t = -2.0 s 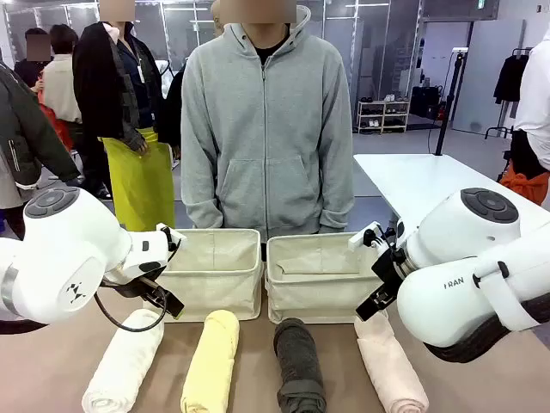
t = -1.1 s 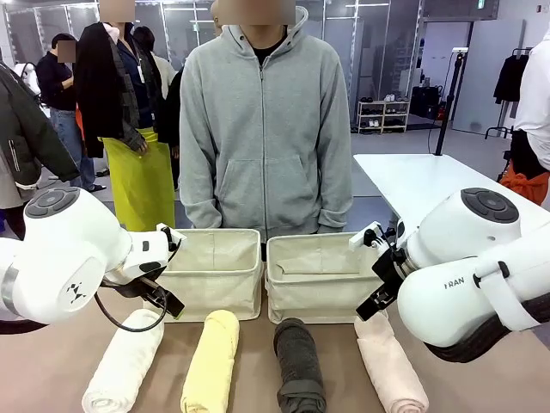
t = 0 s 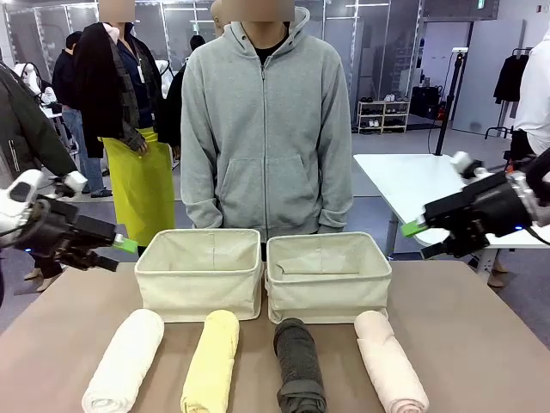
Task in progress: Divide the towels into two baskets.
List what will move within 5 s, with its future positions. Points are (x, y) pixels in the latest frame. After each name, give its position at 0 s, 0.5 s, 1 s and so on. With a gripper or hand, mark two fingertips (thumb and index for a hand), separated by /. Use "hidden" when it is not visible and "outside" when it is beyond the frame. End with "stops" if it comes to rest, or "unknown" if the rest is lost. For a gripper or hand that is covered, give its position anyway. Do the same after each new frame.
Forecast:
hand on the left: outside outside outside (186, 233)/(177, 246) (198, 205)/(188, 228) (206, 207)/(196, 228) (212, 208)/(202, 228) (205, 210)/(198, 231) (200, 216)/(195, 238) (201, 218)/(196, 242) (200, 219)/(194, 243)
robot's left gripper: (135, 251)/(120, 266) (25, 243)/(19, 274) outside outside outside outside (39, 260)/(22, 280) (113, 275)/(90, 283) (134, 290)/(107, 294) (146, 304)/(117, 306) (150, 328)/(116, 328)
robot's right gripper: (420, 255)/(402, 233) (530, 266)/(533, 226) outside outside stops

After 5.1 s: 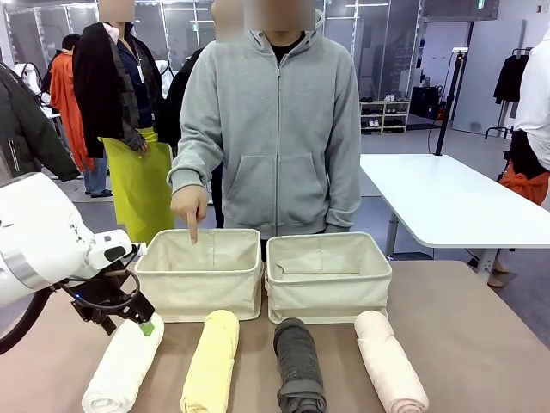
white rolled towel: (124, 362) (124, 363) (123, 365) (124, 364) (115, 344) (101, 320) (106, 316) (131, 279) (160, 242) (181, 233) (191, 236)
hand on the left: (200, 219)/(194, 244) (202, 221)/(196, 245) (203, 222)/(197, 246) (203, 222)/(197, 246) (202, 223)/(196, 247) (202, 225)/(195, 249) (204, 229)/(198, 253) (204, 228)/(198, 251) (206, 226)/(199, 249) (209, 220)/(202, 243) (218, 207)/(211, 226)
robot's left gripper: (149, 333)/(115, 331) (143, 356)/(107, 354) (138, 374)/(116, 372) (136, 370)/(119, 369) (129, 346)/(113, 345) (111, 319)/(96, 317) (112, 323)/(98, 321) (139, 286)/(129, 278) (155, 246)/(152, 232) (179, 239)/(181, 226) (185, 239)/(188, 226)

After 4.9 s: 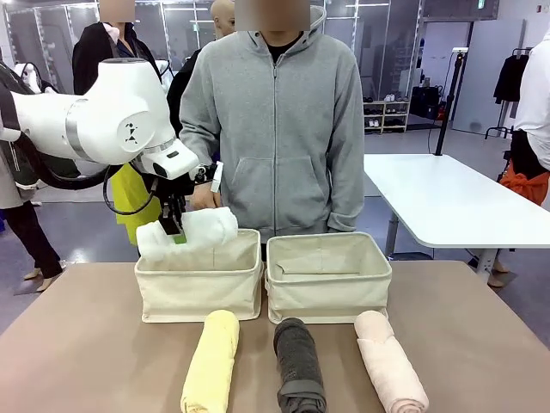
white rolled towel: (187, 234) (204, 243) (209, 257) (205, 268) stops
robot's left gripper: (182, 240)/(185, 227) (198, 248)/(202, 235) (202, 265)/(209, 249) (201, 267)/(210, 244) (203, 266)/(211, 243) (203, 267)/(211, 244) (199, 249)/(203, 228) (140, 218)/(143, 212) (54, 221)/(61, 230) (8, 253)/(11, 267) (8, 257)/(11, 272)

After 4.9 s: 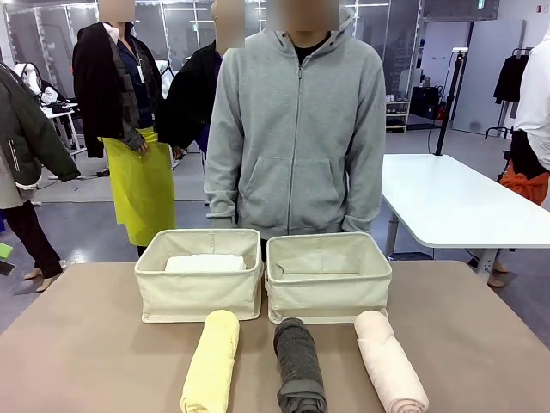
hand on the left: outside (212, 198)/(202, 209) (212, 208)/(201, 226) (212, 208)/(202, 229) (210, 207)/(200, 229) (213, 209)/(205, 230) (215, 210)/(207, 231) (214, 212)/(207, 232) (214, 214)/(207, 233) (213, 215)/(205, 235) (211, 216)/(203, 237)
robot's left gripper: (9, 257)/(12, 272) (8, 257)/(11, 272) (8, 257)/(11, 272) (8, 257)/(11, 272) (8, 257)/(11, 272) (21, 255)/(24, 271) (105, 277)/(90, 301) (168, 332)/(144, 353) (202, 341)/(176, 361) (202, 340)/(176, 360) (205, 344)/(178, 363)

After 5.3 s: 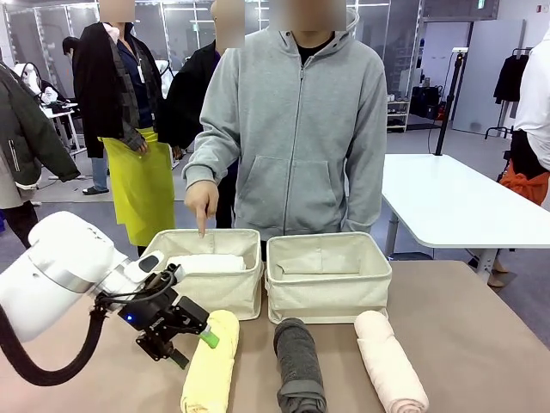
yellow rolled towel: (211, 364) (221, 365) (226, 364) (220, 352) (192, 323) (177, 315) (167, 285) (157, 249) (157, 240) (168, 229) (181, 221)
robot's left gripper: (216, 346)/(189, 365) (234, 358)/(206, 377) (235, 369)/(220, 379) (233, 359)/(217, 367) (202, 325)/(185, 329) (181, 316)/(164, 318) (173, 301)/(157, 299) (155, 247)/(149, 237) (144, 247)/(148, 234) (147, 241)/(154, 227) (171, 224)/(180, 212)

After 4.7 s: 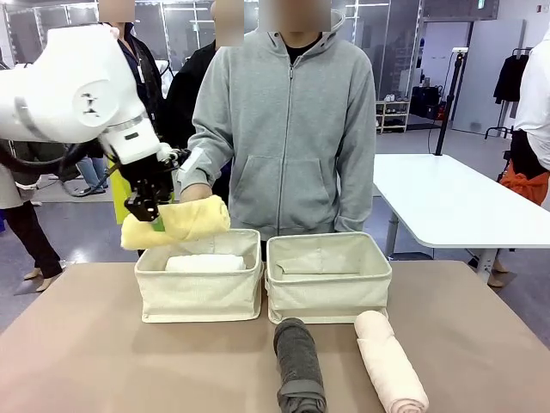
yellow rolled towel: (175, 223) (185, 220) (196, 236) (202, 251) (203, 262) hidden hidden hidden hidden hidden hidden
robot's left gripper: (159, 229)/(168, 216) (172, 224)/(181, 212) (187, 235)/(195, 225) (191, 257)/(205, 240) (188, 254)/(203, 236) (190, 255)/(205, 237) (190, 255)/(205, 237) (189, 255)/(203, 238) (126, 230)/(146, 219) (61, 251)/(84, 246) outside

